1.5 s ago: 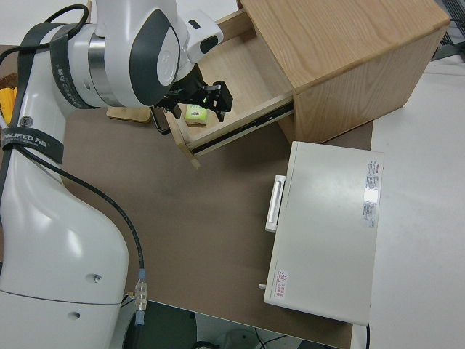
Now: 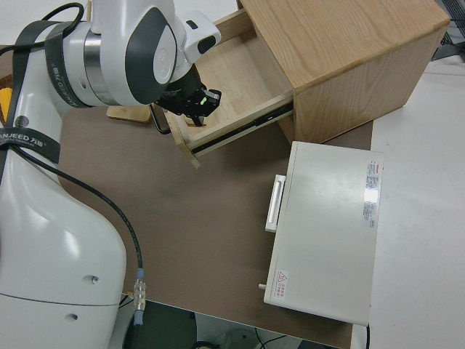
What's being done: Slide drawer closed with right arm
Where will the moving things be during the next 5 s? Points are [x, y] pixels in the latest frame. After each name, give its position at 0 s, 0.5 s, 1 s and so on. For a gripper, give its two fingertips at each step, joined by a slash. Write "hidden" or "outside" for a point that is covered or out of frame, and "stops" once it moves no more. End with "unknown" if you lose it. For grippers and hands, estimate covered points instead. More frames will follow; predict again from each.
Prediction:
wooden drawer with black handle: [218, 87] [218, 87] [218, 87] [218, 87] [218, 87] [218, 87] [218, 87] [218, 87] [224, 84] [232, 80] [250, 72]
small green tissue pack: [198, 109] [198, 109] [198, 109] [198, 109] [198, 109] [198, 109] [198, 109] [198, 109] [203, 106] [211, 102] [229, 95]
black robot gripper: [197, 125]/[201, 125] [159, 127]/[163, 125] [121, 128]/[125, 125] [98, 131]/[102, 127] [103, 137]/[108, 134] [110, 141]/[115, 138] [125, 136]/[130, 132] [139, 130]/[144, 127] [148, 120]/[154, 117] [160, 112]/[165, 109] [179, 106]/[184, 103]

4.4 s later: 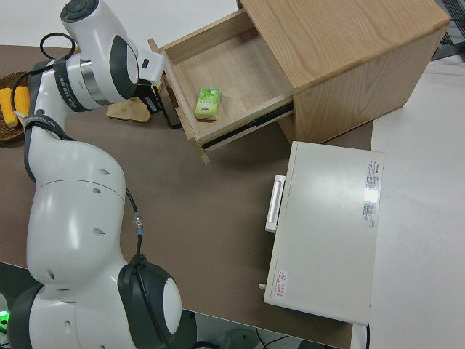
wooden drawer with black handle: [228, 82] [246, 74] [265, 65] [280, 58] [294, 52] [309, 46] [312, 44] [314, 43] stops
small green tissue pack: [208, 104] [225, 96] [243, 87] hidden hidden hidden hidden hidden hidden hidden hidden
black robot gripper: [156, 113]/[161, 110] [175, 107]/[180, 104] [196, 102]/[201, 99] [213, 100]/[219, 97] [230, 98]/[236, 95] [246, 97]/[252, 94] [250, 97]/[256, 95] [253, 98]/[259, 95] [248, 99]/[255, 96] [222, 99]/[231, 94] [206, 102]/[216, 97]

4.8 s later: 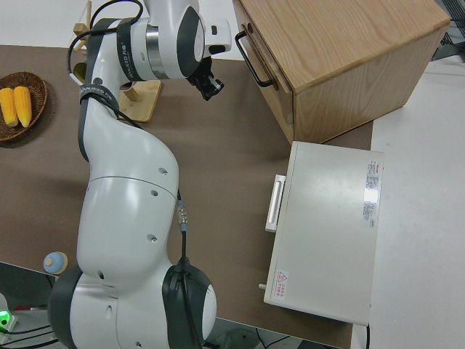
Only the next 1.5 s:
black robot gripper: [207, 100]/[216, 93] [205, 106]/[215, 103] [203, 113]/[215, 113] [201, 118]/[214, 120]

